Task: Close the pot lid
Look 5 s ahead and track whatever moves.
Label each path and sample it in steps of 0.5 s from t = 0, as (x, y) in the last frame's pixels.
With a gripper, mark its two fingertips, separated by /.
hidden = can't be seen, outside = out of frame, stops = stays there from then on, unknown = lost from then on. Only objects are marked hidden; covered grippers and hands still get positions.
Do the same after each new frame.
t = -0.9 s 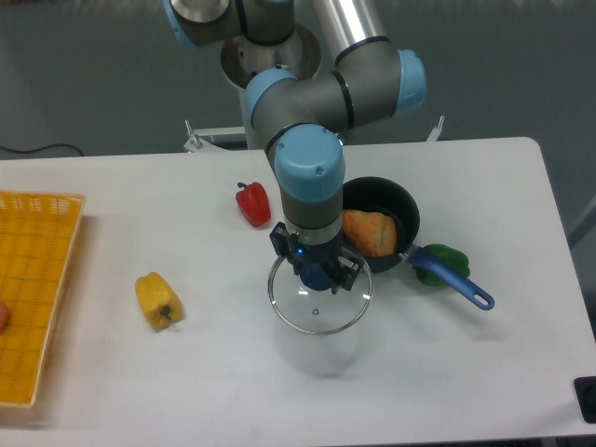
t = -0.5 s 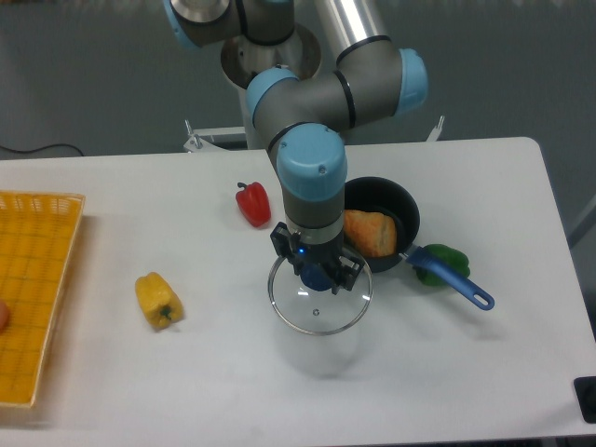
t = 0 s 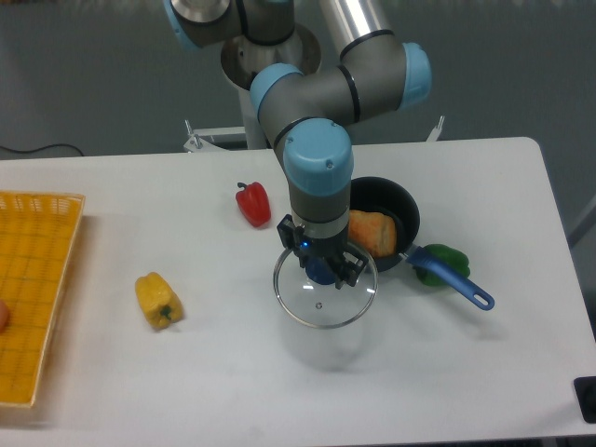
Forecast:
glass lid with blue knob: (325, 284) (335, 268) (347, 252) (360, 235) (369, 223) (370, 219) (371, 216) stops
gripper: (338, 283)/(309, 266) (341, 273)/(316, 253) (356, 255)/(335, 232) (367, 238)/(348, 215) (376, 228)/(361, 203) (380, 220)/(366, 195) stops

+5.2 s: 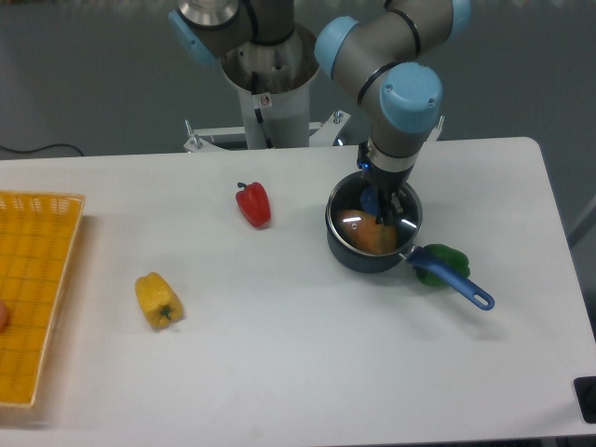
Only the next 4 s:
gripper: (380, 219)/(368, 191) (381, 220)/(368, 193) (382, 222)/(369, 194) (382, 223)/(368, 192) (382, 224)/(367, 190) (382, 226)/(365, 187) (384, 229)/(361, 187) (414, 222)/(383, 180) (458, 188)/(431, 145)

